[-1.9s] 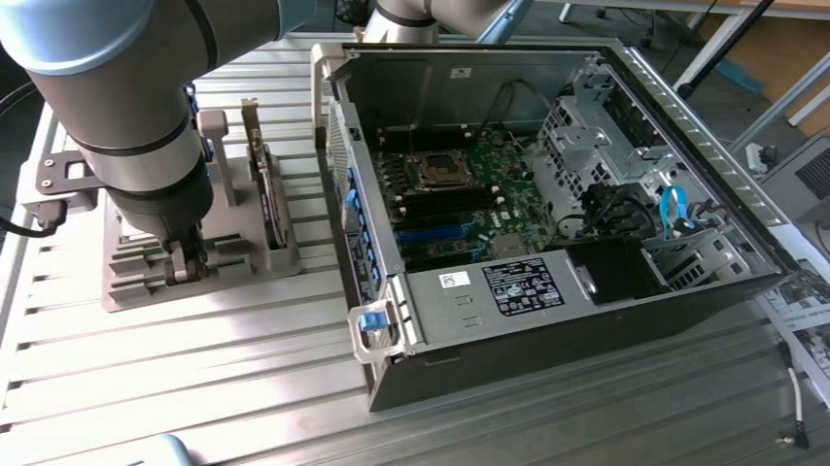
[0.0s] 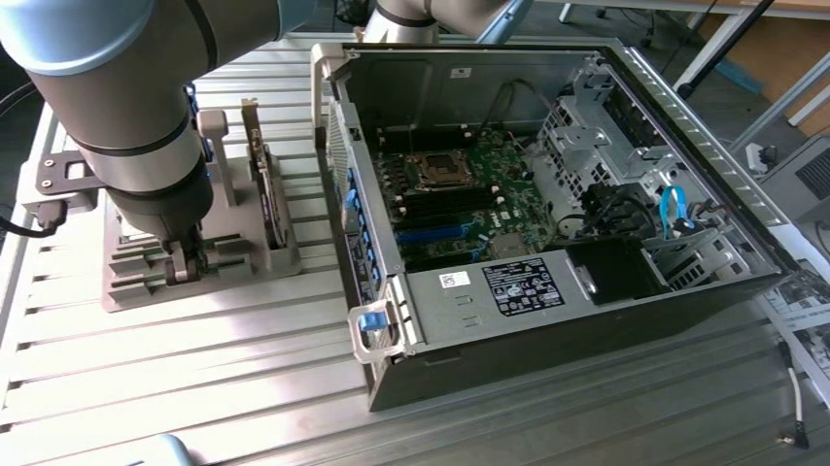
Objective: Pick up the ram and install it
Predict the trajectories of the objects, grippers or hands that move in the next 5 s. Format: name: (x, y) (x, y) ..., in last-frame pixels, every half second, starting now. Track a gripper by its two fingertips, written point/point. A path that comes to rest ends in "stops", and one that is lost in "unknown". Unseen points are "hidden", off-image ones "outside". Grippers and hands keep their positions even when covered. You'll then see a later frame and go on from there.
green RAM stick: (180, 277) (180, 277) (180, 276) (180, 276) (180, 275) (179, 273) (177, 270) (175, 267) (172, 261) (170, 258) (168, 252)
gripper: (197, 267)/(197, 271) (197, 268)/(197, 272) (197, 268)/(197, 271) (197, 269)/(197, 271) (196, 268)/(196, 269) (195, 266)/(195, 267) (194, 263)/(194, 264) (193, 260)/(193, 261) (191, 255)/(191, 256) (189, 251)/(189, 252) (187, 245)/(187, 247)

